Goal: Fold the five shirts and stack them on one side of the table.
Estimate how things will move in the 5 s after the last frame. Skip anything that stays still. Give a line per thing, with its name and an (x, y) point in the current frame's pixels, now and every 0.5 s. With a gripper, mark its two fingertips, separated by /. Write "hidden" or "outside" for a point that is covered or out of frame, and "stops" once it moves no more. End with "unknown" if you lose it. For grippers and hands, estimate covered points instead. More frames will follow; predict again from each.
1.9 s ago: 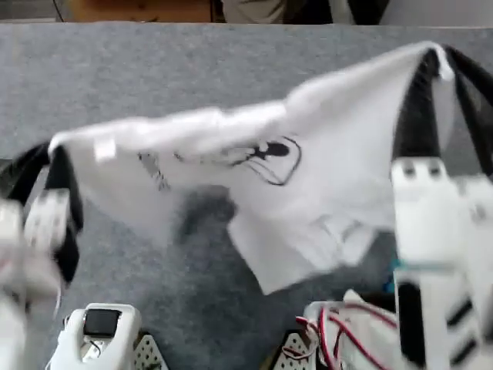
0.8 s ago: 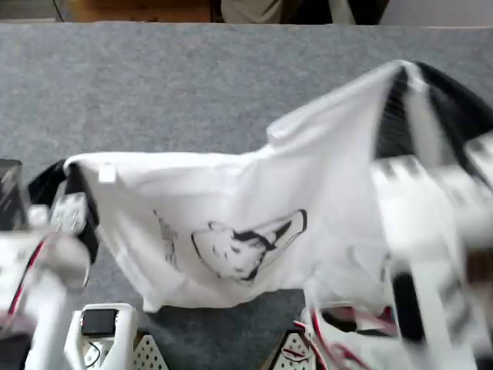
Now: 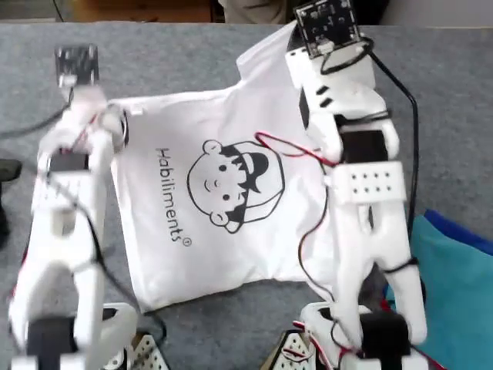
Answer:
white printed T-shirt: (240, 183) (233, 158) (229, 140) (225, 122) (231, 117) (236, 124) (237, 143) (237, 150) (237, 157) stops
left gripper: (106, 108)/(115, 109) (116, 74)/(124, 76) (109, 55)/(117, 56) (102, 35)/(111, 37) (104, 42)/(113, 44) (110, 61)/(118, 63) (118, 97)/(127, 99) (125, 131)/(133, 133) (132, 167)/(140, 168) (136, 185)/(143, 187) (128, 188)/(143, 190)
right gripper: (297, 25)/(307, 23) (304, 15)/(314, 13) (309, 12)/(319, 10) (314, 9)/(324, 8) (319, 15)/(329, 13) (320, 38)/(329, 36) (316, 87)/(325, 84) (316, 135)/(325, 130) (316, 178)/(324, 173) (313, 195)/(322, 190) (311, 203)/(328, 191)

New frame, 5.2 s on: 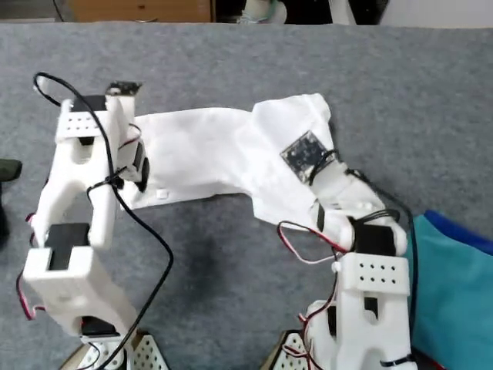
left gripper: (122, 190)/(143, 191) (115, 161)/(132, 156) (118, 150)/(135, 142) (115, 149)/(131, 139) (109, 150)/(125, 138) (105, 153)/(119, 142) (100, 160)/(113, 152) (96, 166)/(107, 163) stops
right gripper: (310, 206)/(333, 189) (309, 155)/(332, 147) (301, 133)/(320, 130) (301, 129)/(317, 128) (304, 128)/(316, 127) stops

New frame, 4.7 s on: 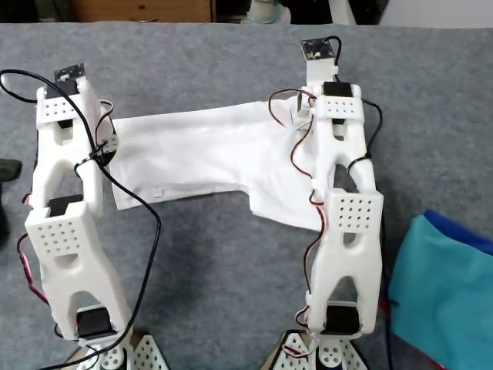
left gripper: (96, 166)/(107, 163) (96, 166)/(107, 163) (96, 166)/(107, 163) (96, 166)/(107, 163) (96, 166)/(107, 163) (90, 164)/(100, 160) (78, 150)/(89, 146) (104, 128)/(116, 124) (114, 138)/(126, 134) (124, 147)/(135, 144) (132, 165)/(143, 163)

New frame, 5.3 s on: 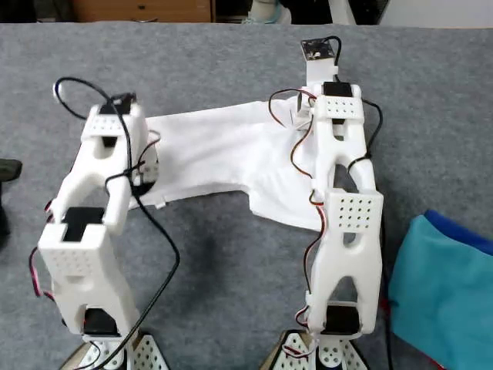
white printed T-shirt: (232, 158) (223, 158) (224, 157) (224, 157) (224, 157) (224, 157) (224, 157) (224, 157) (224, 157) (223, 157) (219, 152)
left gripper: (131, 196)/(140, 195) (107, 197)/(117, 197) (117, 157)/(128, 155) (115, 142)/(124, 138) (114, 136)/(124, 132) (116, 133)/(126, 129) stops
right gripper: (305, 127)/(315, 127) (303, 127)/(313, 127) (305, 127)/(315, 127) (306, 127)/(316, 126) (313, 120)/(323, 118) (322, 116)/(332, 110) (302, 184)/(310, 168) (285, 233)/(291, 207) (283, 228)/(292, 203) (284, 215)/(290, 202) (287, 185)/(291, 175)

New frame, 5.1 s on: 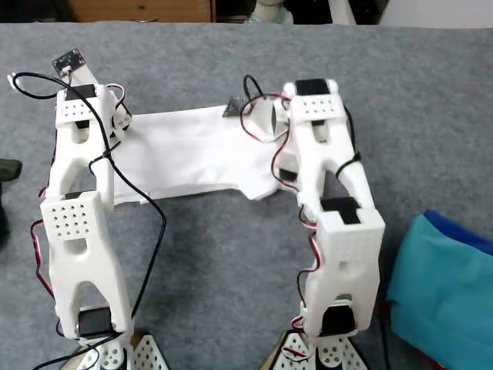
left gripper: (116, 133)/(126, 129) (116, 133)/(126, 129) (116, 133)/(126, 129) (116, 133)/(126, 129) (116, 133)/(126, 129) (116, 133)/(126, 129) (116, 133)/(126, 129) (116, 133)/(126, 129) (116, 133)/(126, 129) (116, 133)/(126, 129) (101, 121)/(116, 108)
right gripper: (288, 178)/(292, 169) (283, 153)/(286, 143) (278, 127)/(281, 118) (278, 121)/(283, 104) (275, 144)/(284, 117) (261, 156)/(269, 130) (251, 132)/(259, 111) (251, 140)/(260, 123) (253, 157)/(259, 146) (249, 150)/(257, 143) (300, 134)/(308, 131)

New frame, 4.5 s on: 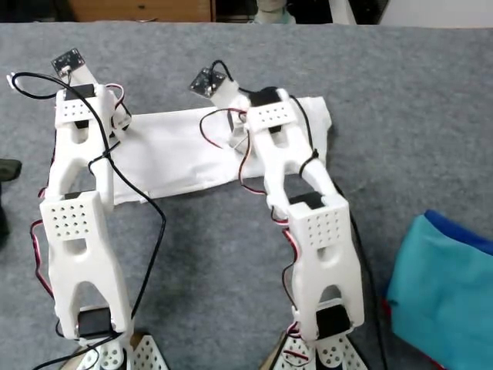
white printed T-shirt: (214, 148) (214, 148) (214, 148) (214, 148) (214, 148) (204, 148) (197, 148) (209, 145) (229, 141) (236, 139) (238, 138)
left gripper: (116, 133)/(126, 129) (101, 121)/(116, 108) (86, 108)/(107, 86) (89, 136)/(115, 121) (91, 164)/(122, 155) (90, 167)/(109, 163) (102, 158)/(110, 156) (168, 137)/(176, 136) (247, 122)/(255, 123) (264, 121)/(275, 122) (256, 114)/(278, 116)
right gripper: (249, 150)/(257, 143) (300, 134)/(308, 131) (350, 117)/(360, 118) (361, 121)/(370, 123) (371, 126)/(380, 128) (379, 126)/(389, 129) (387, 125)/(396, 129) stops

